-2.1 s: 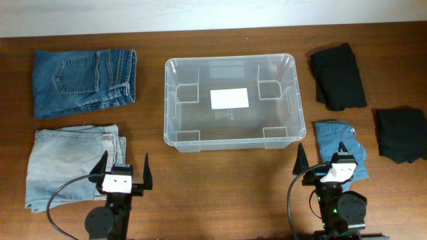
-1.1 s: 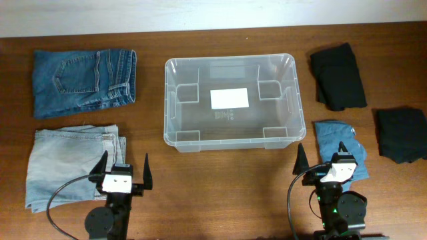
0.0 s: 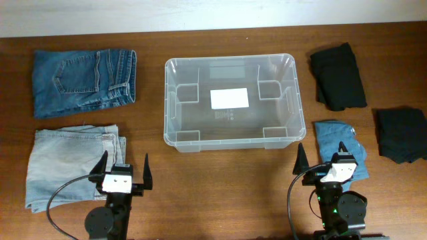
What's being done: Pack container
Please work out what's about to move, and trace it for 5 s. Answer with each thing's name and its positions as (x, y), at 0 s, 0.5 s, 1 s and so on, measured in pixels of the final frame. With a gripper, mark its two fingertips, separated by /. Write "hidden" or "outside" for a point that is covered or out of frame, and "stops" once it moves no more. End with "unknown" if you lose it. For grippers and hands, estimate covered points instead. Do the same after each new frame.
robot's right gripper: (303, 144)/(339, 144) (305, 141)/(341, 141) (303, 136)/(344, 128) (353, 66)/(403, 66) (356, 50)/(392, 54) (358, 61)/(388, 68) (372, 72)/(397, 82) (365, 79)/(381, 90) (363, 81)/(379, 92) (360, 79)/(377, 88) (348, 81)/(364, 91)

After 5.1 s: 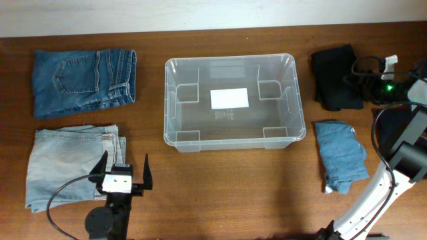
black folded garment: (337, 78) (336, 79) (336, 79) (334, 79) (333, 79) (332, 79) (332, 79) (300, 76) (259, 71) (218, 66) (203, 77)
robot's right gripper: (348, 82)/(363, 92) (352, 77)/(368, 89) (345, 77)/(364, 86) (337, 81)/(355, 91) (338, 80)/(355, 90) (346, 87)/(349, 89) (350, 86)/(350, 87) (369, 62)/(369, 62) (319, 18)/(319, 18) (218, 50)/(218, 50) (183, 72)/(183, 72)

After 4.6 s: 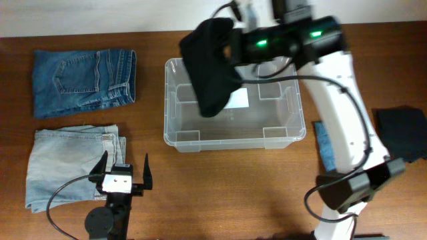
black folded garment: (209, 65) (201, 80) (193, 95) (191, 100) (195, 105) (204, 110) stops
robot's right gripper: (204, 56)/(204, 56) (187, 72)/(187, 72) (188, 80)/(188, 81) (185, 85)/(185, 85) (189, 99)/(191, 100) (204, 104)/(222, 104) (213, 96)/(242, 90) (233, 101)/(242, 98) (239, 116)/(244, 115) (234, 119)/(234, 119) (225, 123)/(225, 123)

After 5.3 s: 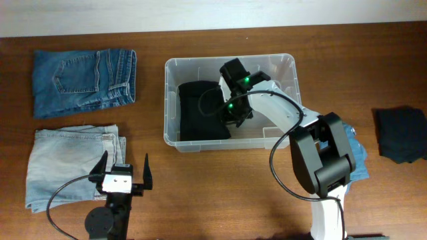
robot's right gripper: (224, 122)/(228, 122) (236, 85)/(266, 81) (353, 73)/(386, 91) (403, 101)/(420, 132) outside outside outside outside (424, 134)/outside (422, 136)/outside (413, 129)/(426, 155)

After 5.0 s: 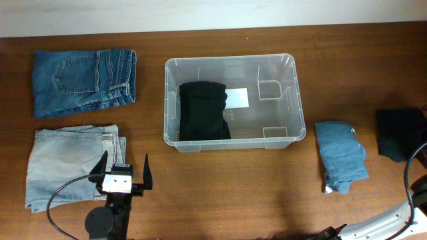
squarish black folded garment: (401, 134) (400, 131) (395, 123) (393, 111) (347, 98) (289, 88) (240, 83) (233, 96) (232, 103) (235, 108) (242, 112)
robot's right gripper: (413, 129)/(426, 155) (414, 129)/(426, 152) (416, 143)/(417, 145) (408, 114)/(408, 114) (415, 53)/(415, 53) (310, 39)/(310, 39) (239, 75)/(239, 75) (233, 83)/(233, 83) (230, 95)/(230, 95) (255, 97)/(260, 97) (255, 89)/(260, 89)

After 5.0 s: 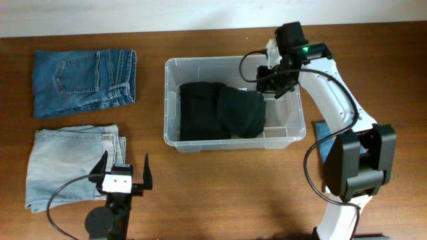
squarish black folded garment: (242, 112) (242, 112) (246, 113) (250, 110) stops
robot's right gripper: (255, 89)/(260, 89) (223, 104)/(225, 103) (222, 122)/(224, 122) (234, 120)/(236, 120) (243, 115)/(246, 114) (237, 118)/(240, 117) (237, 126)/(241, 124) (237, 100)/(266, 89) (324, 64)/(365, 76) (377, 120)/(400, 158) (348, 154)/(361, 187)

